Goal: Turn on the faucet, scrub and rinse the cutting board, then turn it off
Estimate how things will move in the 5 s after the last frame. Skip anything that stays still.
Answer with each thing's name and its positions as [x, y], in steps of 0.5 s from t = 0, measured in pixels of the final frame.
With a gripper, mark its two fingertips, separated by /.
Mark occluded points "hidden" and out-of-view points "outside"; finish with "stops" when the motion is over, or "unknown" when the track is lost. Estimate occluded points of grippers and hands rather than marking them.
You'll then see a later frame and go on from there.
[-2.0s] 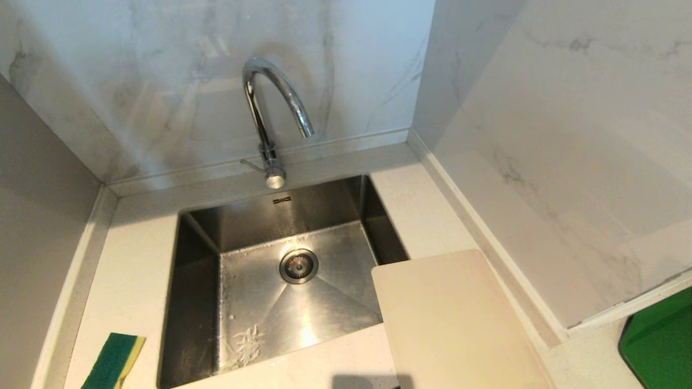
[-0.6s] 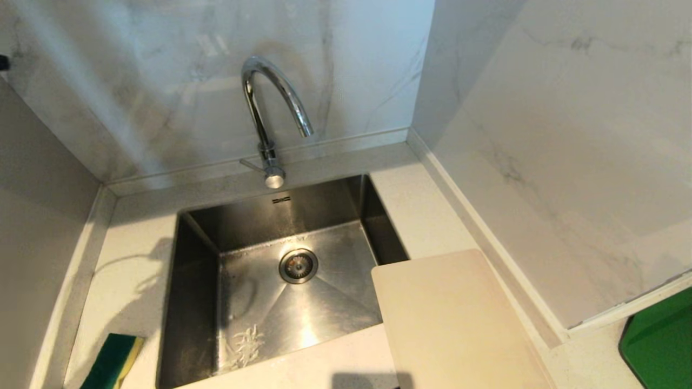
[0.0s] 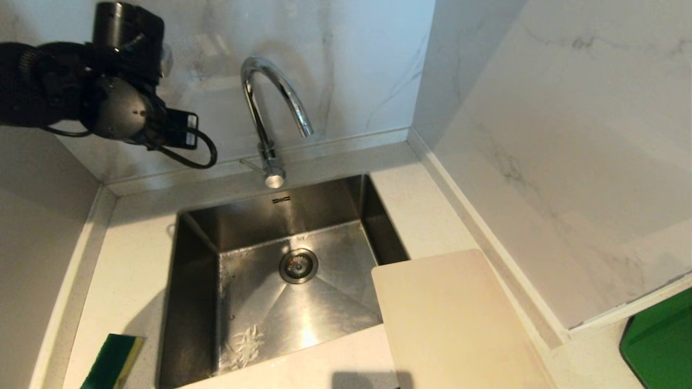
robot's left gripper: [168, 132]/[169, 132] [205, 160]/[206, 160] [204, 156]/[227, 154] [212, 167]/[251, 156] [216, 167]/[257, 148] [208, 178]/[249, 157] [212, 186]/[252, 167] [216, 199]/[256, 179] [211, 193]/[253, 173] [192, 162]/[241, 140] [175, 169]/[215, 157]

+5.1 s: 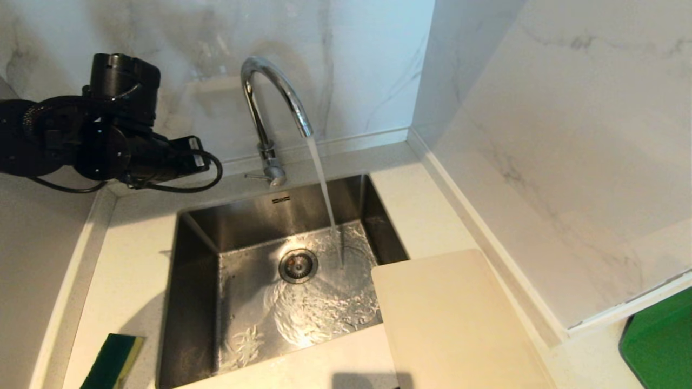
robot's left gripper: [170, 171]/[206, 162] [109, 183]/[110, 182] [53, 222]/[54, 222] [7, 312]/[8, 311] outside outside outside outside outside stops

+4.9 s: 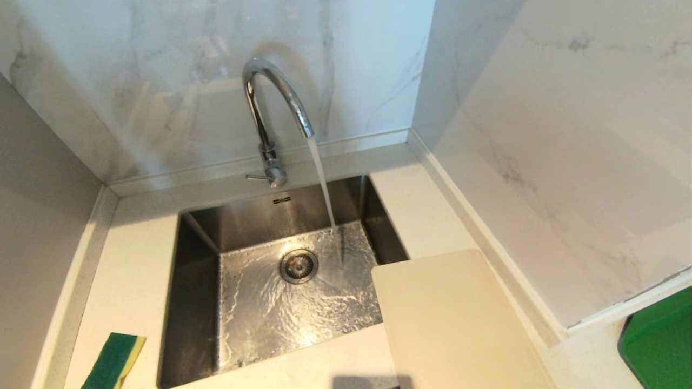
robot's left gripper: outside outside outside outside outside [35, 381]/[36, 381] [38, 381]/outside [63, 374]/outside [84, 352]/[128, 369] stops

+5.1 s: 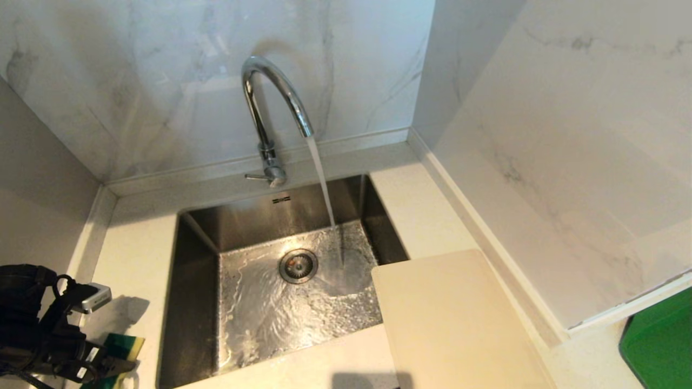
green and yellow sponge: [112, 364] [106, 366] [102, 369] [78, 364] [40, 354] hidden hidden hidden hidden hidden hidden
robot's left gripper: [86, 353]/[131, 368] [101, 365]/[122, 372] [109, 375]/[110, 375] [96, 359]/[97, 360] [55, 347]/[56, 347] outside outside outside outside outside outside

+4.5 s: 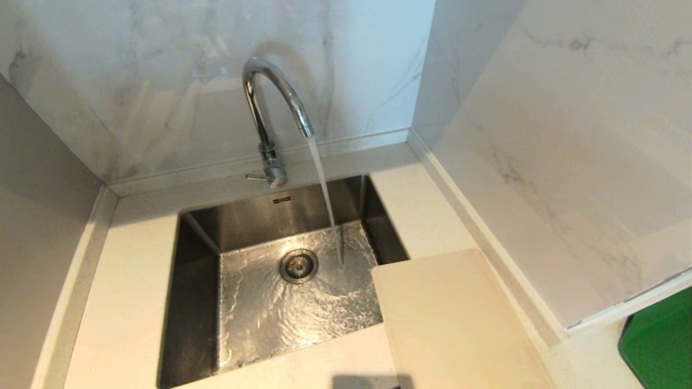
chrome faucet handle: [266, 177] [266, 177] [266, 177] [266, 177] [266, 177] [268, 173] [276, 152] [282, 134] stops

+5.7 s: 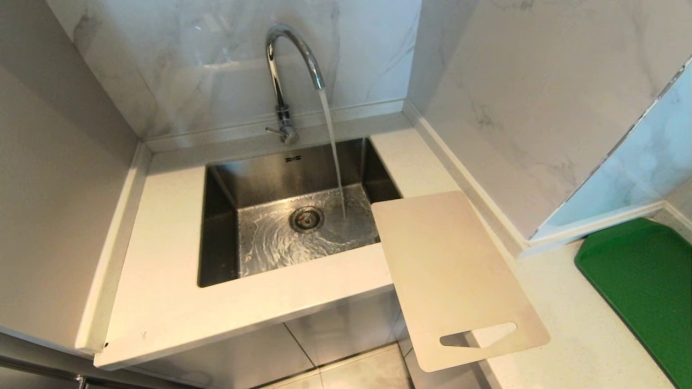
robot's right gripper: outside outside [634, 287]/[636, 287] [600, 310]/[601, 310] [585, 343]/[586, 342] [554, 348]/[561, 341] [529, 364]/[555, 326] outside/[537, 330] [491, 388]/[499, 325] outside/[492, 332] outside/[477, 335]

